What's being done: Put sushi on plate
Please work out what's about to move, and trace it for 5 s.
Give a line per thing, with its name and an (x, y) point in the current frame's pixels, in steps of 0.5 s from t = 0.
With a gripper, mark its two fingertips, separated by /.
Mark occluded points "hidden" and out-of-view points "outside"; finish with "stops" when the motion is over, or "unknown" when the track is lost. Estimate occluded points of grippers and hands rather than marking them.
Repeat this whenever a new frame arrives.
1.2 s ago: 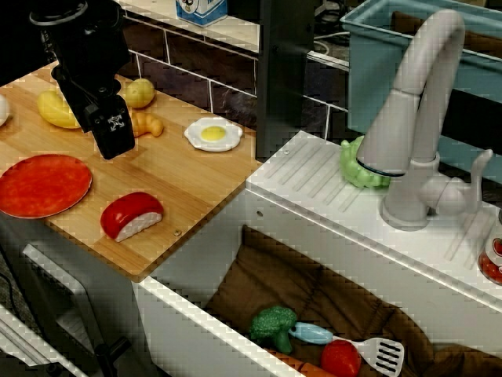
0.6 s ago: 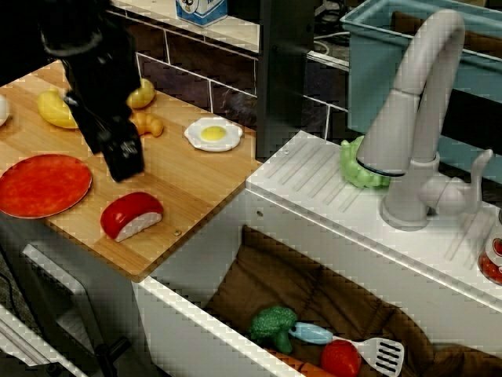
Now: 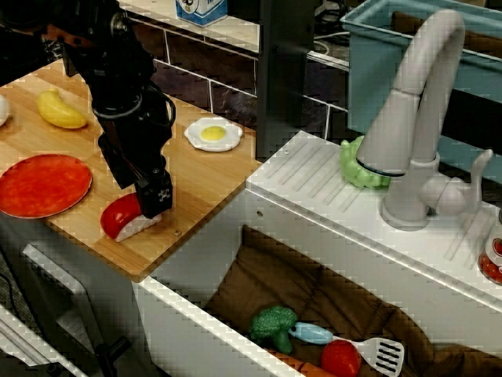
red and white sushi: (132, 216) (132, 216) (130, 215) (128, 212) (118, 180) (96, 134) (71, 153) (46, 171) (45, 181) stops
black robot gripper: (158, 212)/(128, 186) (156, 215)/(127, 189) (154, 220)/(126, 196) (151, 222)/(126, 199) (143, 190)/(118, 168) (120, 145)/(95, 124) (93, 164)/(71, 142) (67, 182)/(46, 160) (64, 190)/(43, 166) stops

